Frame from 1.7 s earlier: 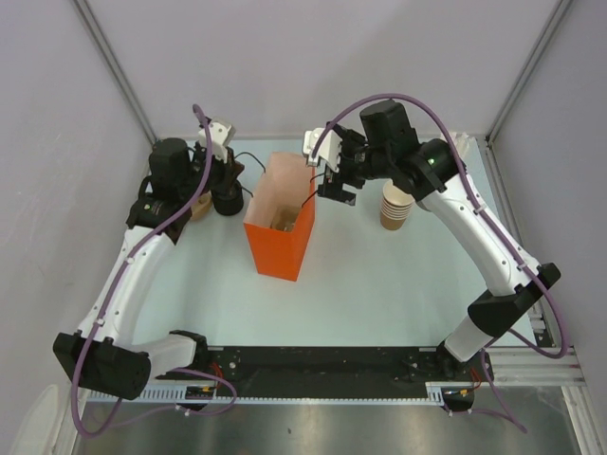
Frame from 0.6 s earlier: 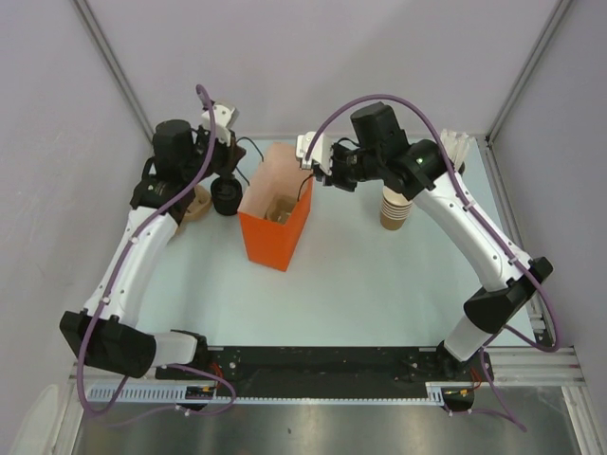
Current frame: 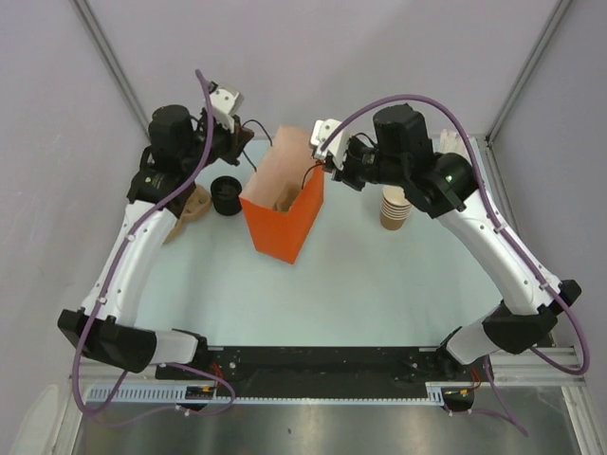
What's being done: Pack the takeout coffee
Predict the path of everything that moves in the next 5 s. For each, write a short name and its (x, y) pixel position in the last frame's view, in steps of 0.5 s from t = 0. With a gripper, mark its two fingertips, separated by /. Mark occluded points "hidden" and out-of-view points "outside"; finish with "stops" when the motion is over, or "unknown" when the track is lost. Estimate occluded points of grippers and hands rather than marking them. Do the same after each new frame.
orange paper bag: (284, 194) (293, 192) (293, 193) (301, 209) (310, 227) (308, 225) (303, 207) (302, 197) (310, 188) (316, 169) (316, 158)
brown cardboard cup carrier: (287, 205) hidden (285, 202) (294, 209) (303, 218) (301, 217) (297, 209) (298, 207) (308, 198) hidden hidden
robot's left gripper: (254, 133)/(254, 133) (265, 139)/(265, 139) (276, 131)/(276, 131) (291, 149)/(291, 149) (300, 176)/(300, 176) (299, 185)/(299, 185) (302, 152)/(302, 152) (302, 132)/(302, 132) (303, 123)/(303, 123) (309, 95)/(309, 95) (308, 84)/(309, 85)
robot's right gripper: (323, 167)/(323, 167) (323, 172)/(323, 172) (333, 223)/(333, 223) (343, 258)/(343, 258) (360, 303)/(360, 303) (356, 298)/(356, 298) (339, 251)/(339, 251) (334, 234)/(344, 205) (347, 203)/(368, 169) (372, 186)/(400, 158) (379, 183)/(408, 156)

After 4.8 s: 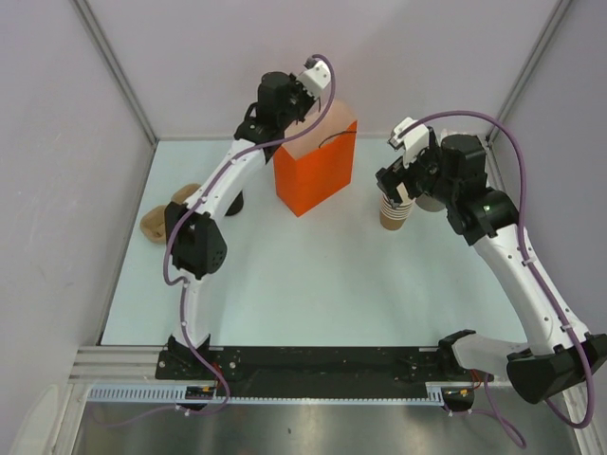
robot's left gripper: (309, 91)/(310, 92) (304, 76)/(306, 77) (300, 70)/(304, 73) (288, 75)/(314, 93) (256, 61)/(292, 81) (190, 128)/(229, 145) (191, 169)/(226, 184) stops
robot's right gripper: (379, 183)/(407, 157) (380, 182)/(409, 156) (380, 182)/(409, 157) (383, 181)/(413, 156) (388, 189)/(414, 167) (383, 198)/(397, 186) (383, 202)/(390, 197) (386, 202)/(390, 199) (388, 199)/(388, 199) (387, 195)/(387, 195) (389, 182)/(390, 182)

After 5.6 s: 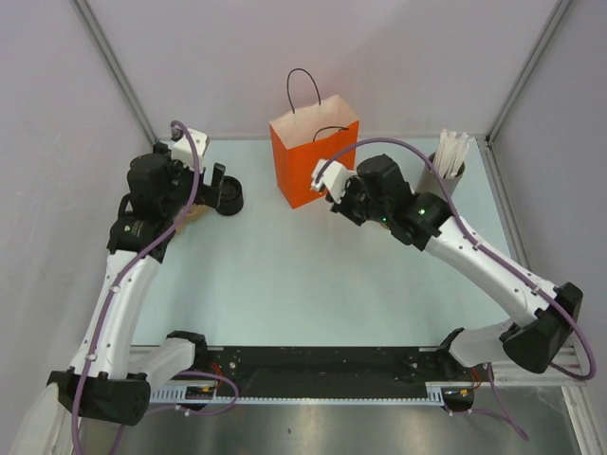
robot's left gripper: (183, 166)/(219, 179) (171, 173)/(208, 184) (173, 177)/(209, 186) (174, 179)/(210, 188) (174, 181)/(210, 190) (175, 182)/(211, 191) (175, 182)/(211, 191) (175, 182)/(211, 191) (175, 182)/(212, 191) (176, 177)/(211, 187) (187, 171)/(217, 182)
robot's right gripper: (338, 203)/(338, 203) (308, 235)/(308, 235) (304, 251)/(304, 251) (306, 258)/(306, 258) (305, 259)/(305, 259) (304, 262)/(305, 262) (304, 265)/(304, 263) (302, 268)/(306, 250) (301, 272)/(308, 239) (312, 255)/(322, 221) (314, 256)/(324, 222)

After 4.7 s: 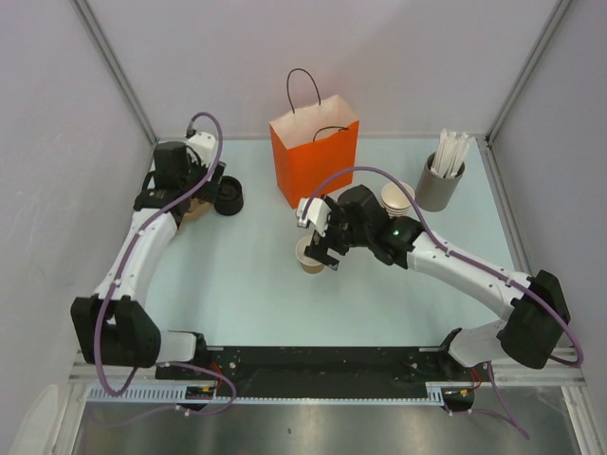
black cup lid: (227, 189) (227, 189) (227, 189) (227, 189) (227, 189) (228, 189) (227, 187) (227, 181) (231, 184) (239, 220) (241, 242)
robot's left gripper: (177, 173)/(210, 184) (194, 175)/(221, 185) (203, 176)/(222, 183) (209, 181)/(222, 186) (211, 182)/(219, 185) (214, 183)/(217, 184) (213, 181)/(215, 182) (213, 175)/(214, 175) (218, 180)/(219, 180) (232, 215)/(233, 216) (246, 246)/(247, 246)
robot's right gripper: (313, 256)/(322, 223) (316, 254)/(326, 221) (318, 253)/(328, 220) (318, 253)/(328, 220) (319, 252)/(329, 219) (319, 252)/(329, 219) (320, 253)/(330, 220) (320, 253)/(330, 220) (317, 263)/(322, 227) (297, 276)/(290, 240) (260, 267)/(251, 230)

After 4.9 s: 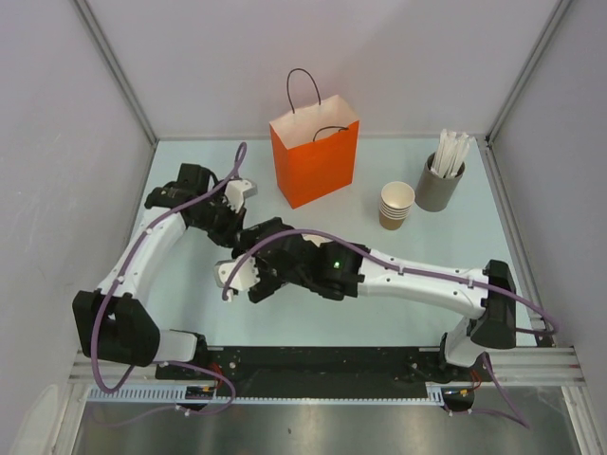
black cup lid: (241, 241) (246, 258) (249, 254) hidden hidden hidden (294, 248) (291, 263) (289, 254) (290, 252) (292, 249)
robot's left gripper: (244, 244)/(245, 245) (251, 251)/(251, 252) (254, 260)/(254, 260) (257, 263)/(257, 264) (257, 255)/(260, 263) (237, 207)/(254, 234) (255, 212)/(256, 247) (282, 239)/(274, 274) (290, 241)/(286, 272) (295, 244)/(292, 270) (297, 246)/(295, 262)
robot's right gripper: (264, 265)/(255, 228) (267, 293)/(251, 258) (269, 278)/(258, 243) (264, 279)/(256, 256) (263, 276)/(260, 270) (277, 273)/(275, 266) (303, 260)/(301, 253) (300, 272)/(299, 265) (298, 264)/(297, 258) stops

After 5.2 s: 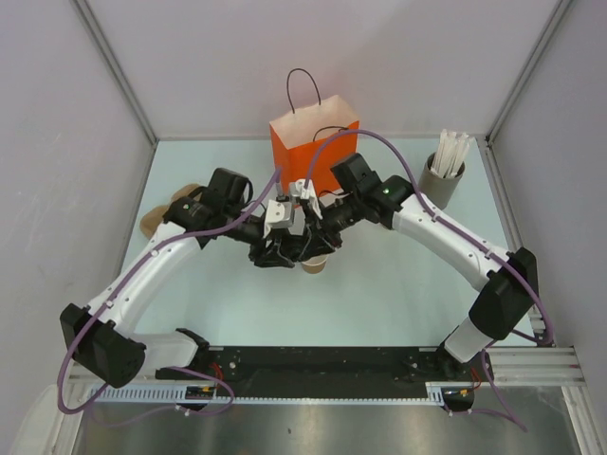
black cup lid: (293, 247) (293, 247) (293, 247) (291, 248) (290, 249) (292, 249) (298, 241) (292, 225) (289, 220) (285, 217) (283, 216)
robot's left gripper: (297, 247)/(295, 266) (297, 246)/(295, 267) (297, 248)/(296, 264) (297, 245)/(296, 266) (296, 248)/(295, 262) (296, 249)/(296, 255) (298, 241)/(299, 247) (289, 219)/(292, 221) (292, 224)/(294, 225) (288, 222)/(290, 223) (287, 220)/(288, 221)
robot's right gripper: (300, 258)/(298, 252) (299, 257)/(298, 251) (298, 257)/(297, 251) (297, 257)/(296, 252) (296, 258)/(295, 253) (298, 262)/(296, 251) (319, 232)/(324, 200) (318, 253)/(318, 220) (305, 268)/(302, 238) (293, 268)/(290, 240) (289, 265)/(288, 241)

